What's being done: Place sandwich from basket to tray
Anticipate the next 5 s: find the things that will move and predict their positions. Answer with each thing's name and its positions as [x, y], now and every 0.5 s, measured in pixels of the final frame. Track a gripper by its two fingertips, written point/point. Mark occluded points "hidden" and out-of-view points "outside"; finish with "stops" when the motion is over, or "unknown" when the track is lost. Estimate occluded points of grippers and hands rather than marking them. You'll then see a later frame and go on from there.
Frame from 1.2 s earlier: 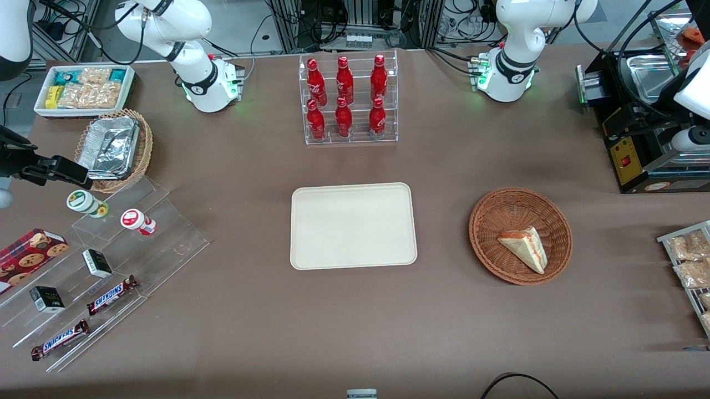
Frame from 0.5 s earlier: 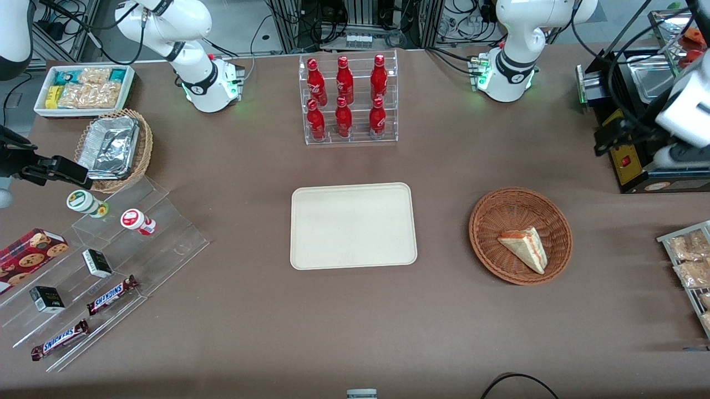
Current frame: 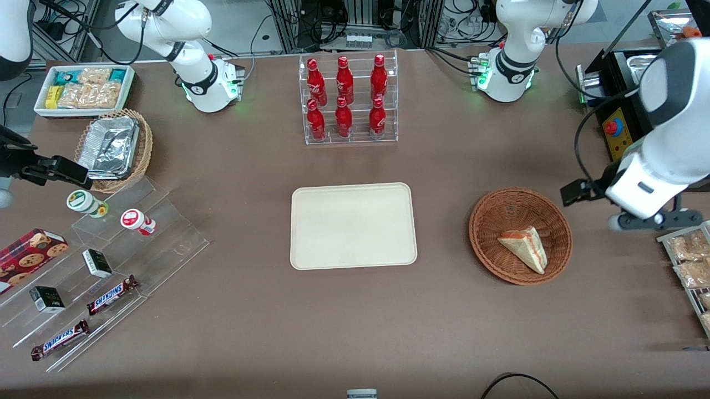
triangular sandwich: [526, 246] [526, 246] [526, 246] [526, 246] [526, 246] [526, 247] [526, 248] [531, 244] [504, 237] [450, 233] [391, 233]
gripper: [566, 203]/[609, 200] [543, 231]/[580, 223] [533, 238]/[562, 225] [526, 240]/[549, 223] [522, 244]/[545, 226] [520, 246]/[541, 229] [520, 247]/[533, 237] [530, 242]/[536, 238] [514, 232]/[519, 229] [443, 220]/[448, 218] [387, 218]/[393, 217]

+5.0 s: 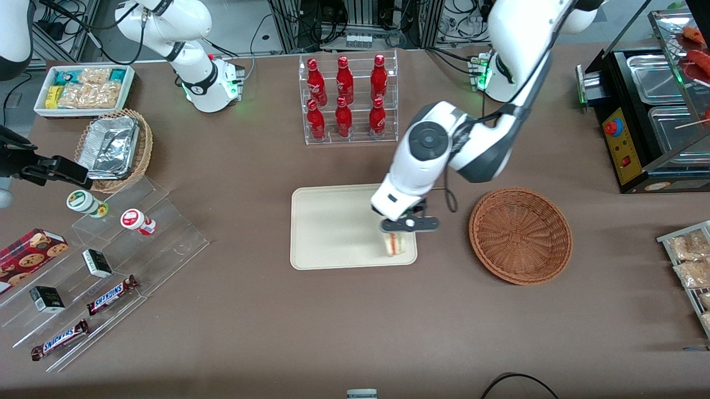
triangular sandwich: [392, 233] [374, 230] [358, 228] stops
gripper: [389, 218]/[395, 217] [362, 213]/[367, 214] [357, 215]/[362, 216] [354, 216]/[359, 217] [347, 216]/[364, 218] [349, 217]/[380, 218] [396, 220]/[432, 215] [462, 221]/[501, 216] [535, 205]/[578, 203] [556, 181]/[601, 180] [574, 174]/[619, 172]

